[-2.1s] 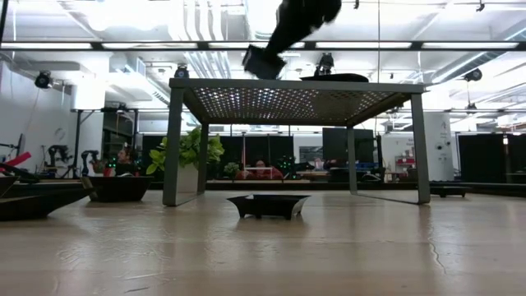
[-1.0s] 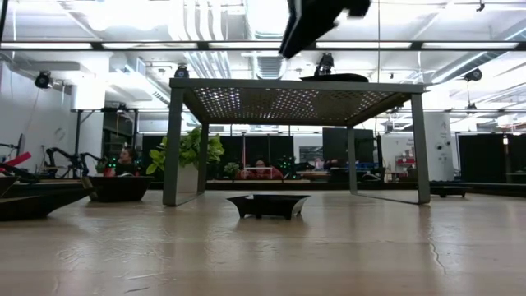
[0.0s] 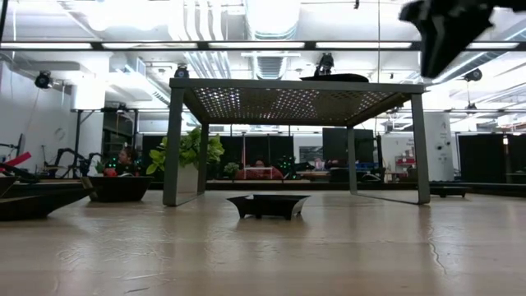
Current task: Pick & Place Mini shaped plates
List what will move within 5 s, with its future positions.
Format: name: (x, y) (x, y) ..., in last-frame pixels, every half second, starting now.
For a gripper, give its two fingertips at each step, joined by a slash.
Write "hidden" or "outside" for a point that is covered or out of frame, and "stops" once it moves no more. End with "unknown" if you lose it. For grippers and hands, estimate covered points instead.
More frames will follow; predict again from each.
small black square plate: (448, 191) (448, 191) (448, 191) (448, 191) (448, 191) (448, 191) (448, 191) (445, 191) (441, 192) (440, 172) (434, 127)
robot's right gripper: (432, 79)/(426, 77) (464, 128)/(458, 125) (458, 157)/(454, 153) (459, 166)/(462, 162) (443, 135)/(448, 137) (444, 143)/(455, 145) (455, 176)/(470, 176) (445, 187)/(457, 187) (440, 193)/(446, 193) (433, 168)/(433, 168) (433, 129)/(434, 130)

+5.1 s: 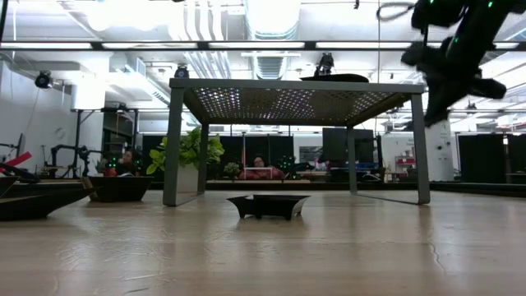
small black square plate: (432, 118) (391, 49) (330, 0) (267, 33) (270, 62) (269, 67) (260, 74) (259, 76) (258, 94) stops
robot's right gripper: (428, 118)/(428, 118) (393, 55)/(393, 55) (326, 8)/(327, 9) (274, 43)/(275, 43) (277, 70)/(277, 70) (276, 76)/(277, 76) (269, 81)/(270, 82) (267, 83)/(267, 83) (264, 77)/(272, 85) (274, 15)/(277, 23) outside

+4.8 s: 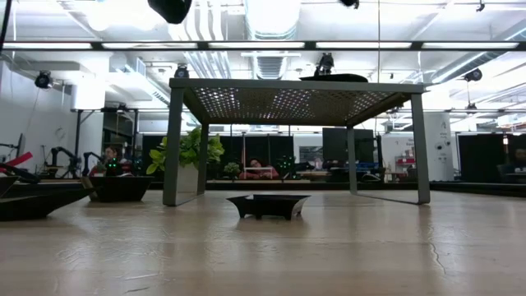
small black square plate: (269, 206) (269, 206) (269, 206) (269, 206) (269, 206) (269, 206) (269, 206) (269, 206) (269, 206) (268, 206) (268, 178)
robot's left gripper: outside outside (290, 48)/(290, 39) (264, 100)/(261, 95) (238, 97)/(231, 90) (259, 157)/(256, 159) (257, 165)/(254, 169) (261, 166)/(257, 172) (262, 184)/(257, 196) (263, 194)/(262, 196) (284, 130)/(284, 130)
robot's right gripper: outside outside outside (436, 35)/(436, 35) (437, 36)/(437, 36) (454, 39)/(454, 39) (462, 87)/(462, 87) (463, 102)/(463, 102) stops

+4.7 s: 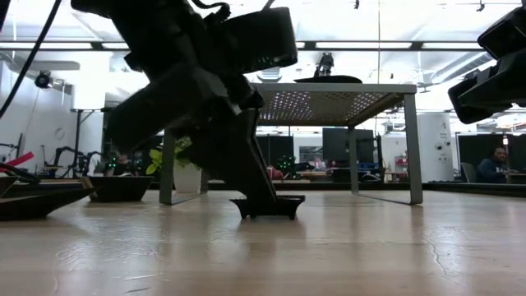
small black square plate: (268, 206) (267, 158) (267, 110) (266, 62) (264, 72) (261, 81) (259, 89) (256, 93) stops
robot's left gripper: (265, 192)/(265, 192) (288, 90)/(288, 90) outside (272, 46)/(272, 46) (261, 65)/(261, 65) (261, 66)/(261, 66) (260, 77)/(260, 77) (261, 67)/(265, 72) (248, 16)/(251, 14) outside outside

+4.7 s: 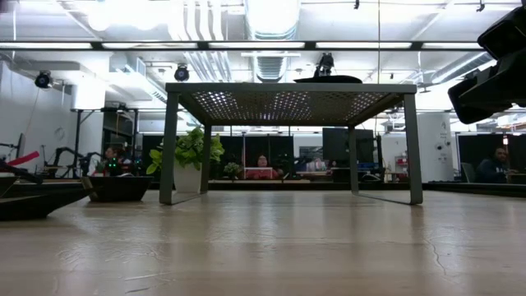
small black square plate: hidden hidden hidden hidden hidden (92, 5) (173, 14) (236, 39) (249, 65) (251, 70) (250, 71)
robot's left gripper: outside outside outside outside outside outside outside (240, 31)/(240, 31) (246, 56)/(246, 56) (248, 62)/(248, 62) (246, 64)/(246, 64)

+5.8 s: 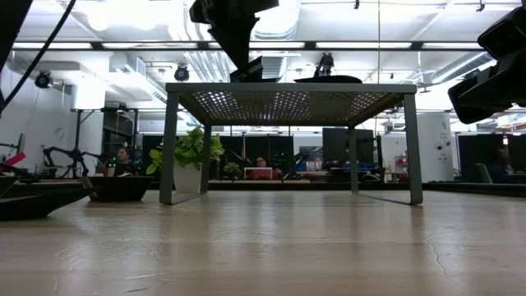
small black square plate: (247, 74) (251, 81) (251, 81) (251, 81) (251, 81) (251, 80) (251, 77) (250, 78) (251, 90) stops
robot's left gripper: (243, 68)/(243, 68) (241, 68)/(245, 68) (248, 62)/(255, 61) (252, 61)/(252, 62) (250, 70)/(251, 71) (252, 71)/(252, 71) (254, 65)/(254, 65) (252, 67)/(252, 67) (252, 68)/(255, 68) (239, 59)/(244, 58) (173, 21)/(171, 19)

